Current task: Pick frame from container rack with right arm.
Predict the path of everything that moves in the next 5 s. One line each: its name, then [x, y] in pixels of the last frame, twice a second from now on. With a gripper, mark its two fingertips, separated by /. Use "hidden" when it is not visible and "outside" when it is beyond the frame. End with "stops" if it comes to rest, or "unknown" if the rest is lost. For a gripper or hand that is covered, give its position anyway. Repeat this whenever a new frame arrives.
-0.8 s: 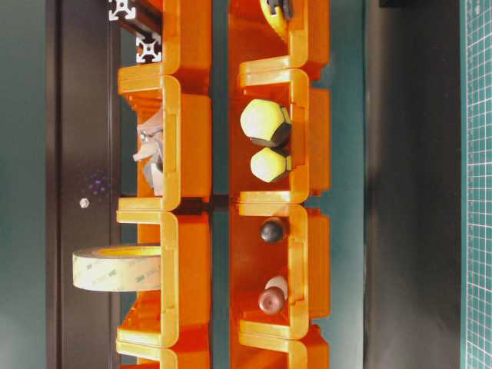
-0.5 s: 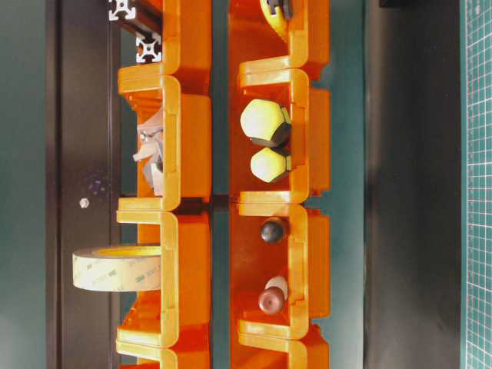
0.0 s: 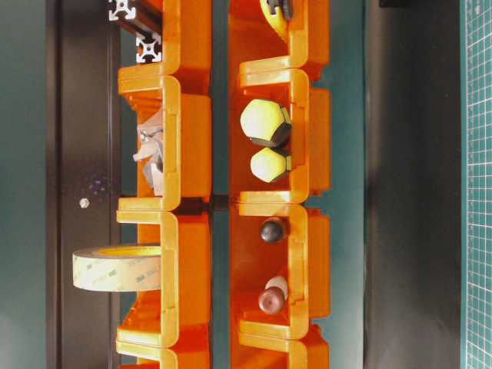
long black aluminium extrusion: [141, 22] [141, 22] [141, 22] [141, 22] [141, 22] [141, 22] [141, 22] [141, 22] [114, 13] [128, 35] [175, 80]
black robot gripper: outside outside outside outside outside [98, 8]/[172, 2] [112, 23]/[186, 20] [125, 29]/[164, 27] outside outside outside

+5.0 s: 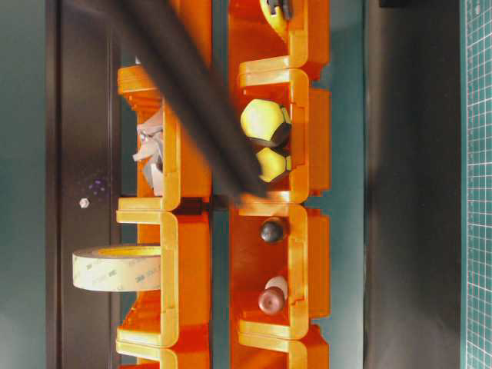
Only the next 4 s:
long black aluminium extrusion: [178, 83] [415, 170] [481, 152] [482, 131] hidden hidden hidden hidden hidden
black robot gripper: outside [379, 179]/[439, 148] [490, 213]/[490, 177] [490, 192]/[490, 158] outside outside outside outside outside

